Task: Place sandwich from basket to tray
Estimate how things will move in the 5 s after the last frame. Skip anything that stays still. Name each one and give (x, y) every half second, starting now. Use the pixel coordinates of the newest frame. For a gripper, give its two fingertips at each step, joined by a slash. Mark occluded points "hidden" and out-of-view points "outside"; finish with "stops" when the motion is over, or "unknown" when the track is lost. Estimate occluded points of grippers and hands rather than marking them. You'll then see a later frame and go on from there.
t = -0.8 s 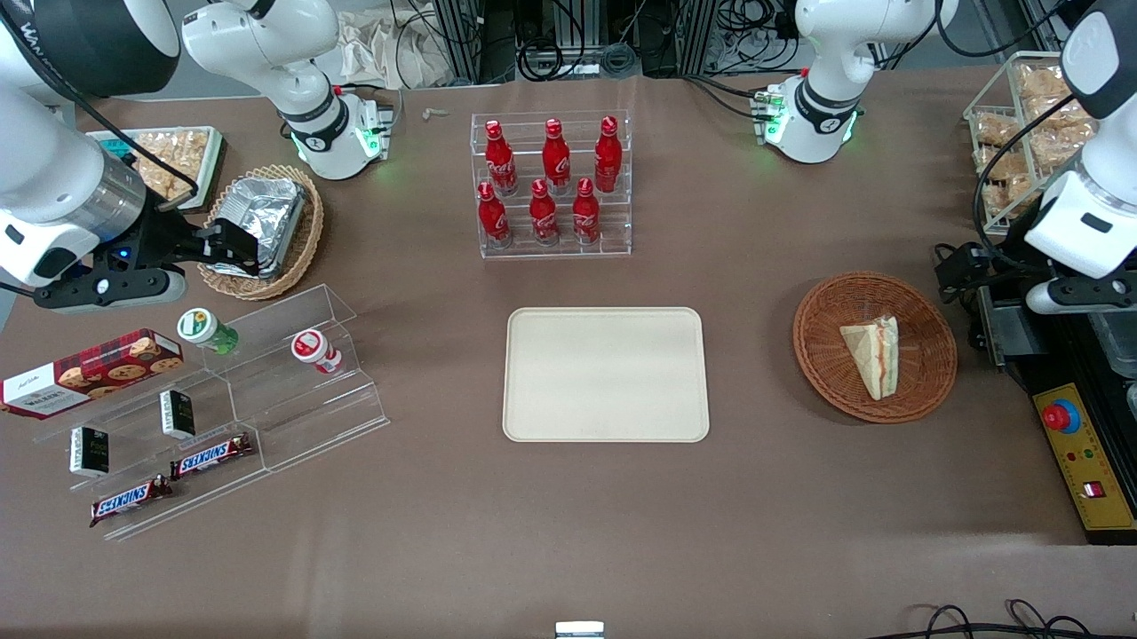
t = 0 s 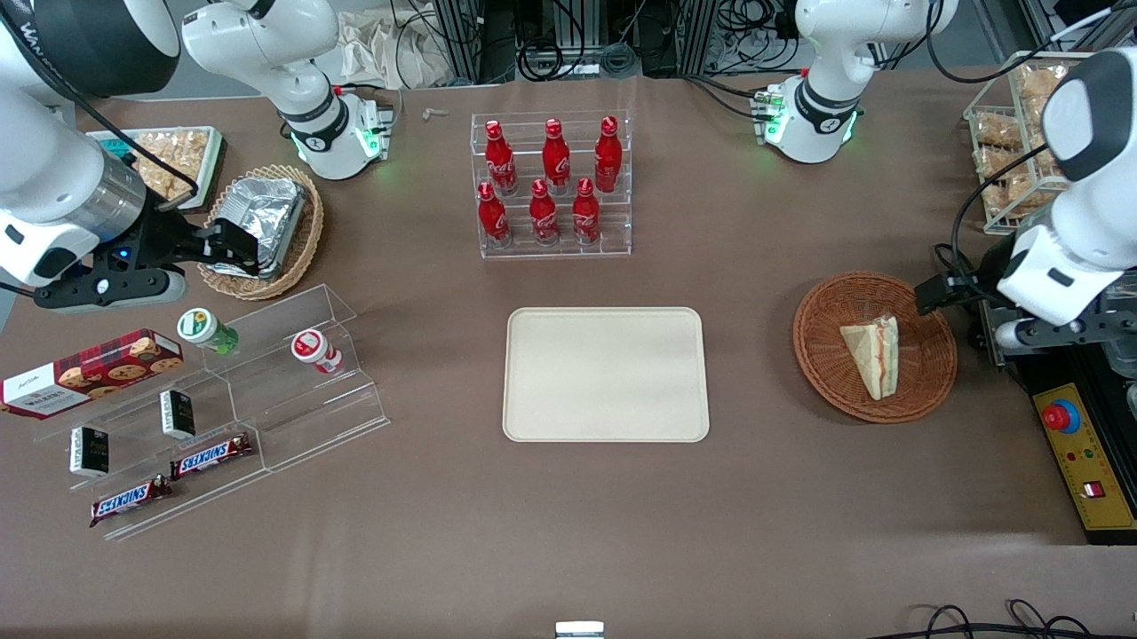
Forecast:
triangular sandwich: (874, 353) (874, 355) (874, 357) (874, 357) (876, 358) (893, 344) (872, 322) (760, 344) hidden hidden hidden
gripper: (921, 310)/(985, 303) (891, 335)/(943, 318) (864, 341)/(909, 325) (854, 353)/(898, 338) (859, 354)/(881, 347) (888, 335)/(898, 332) (889, 310)/(900, 307) (756, 333)/(766, 331) (694, 380)/(702, 379) (668, 385)/(680, 384) (655, 391)/(698, 387)

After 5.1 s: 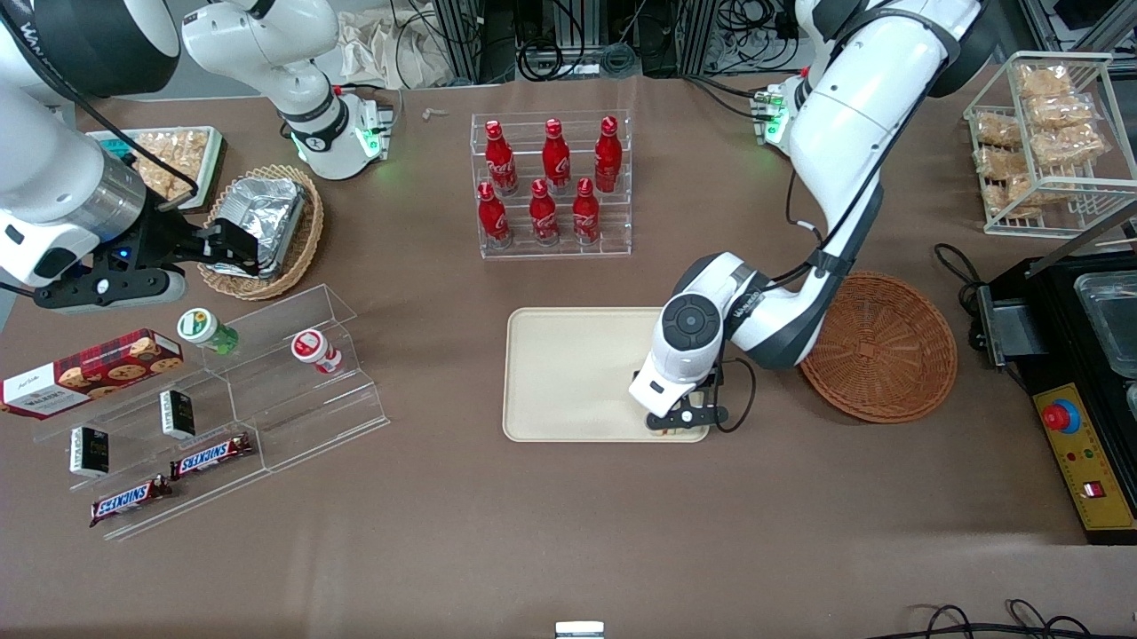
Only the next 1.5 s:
gripper: (653, 393)/(699, 388) (689, 400)/(743, 384) (773, 368)/(829, 339) (891, 304)/(954, 284)

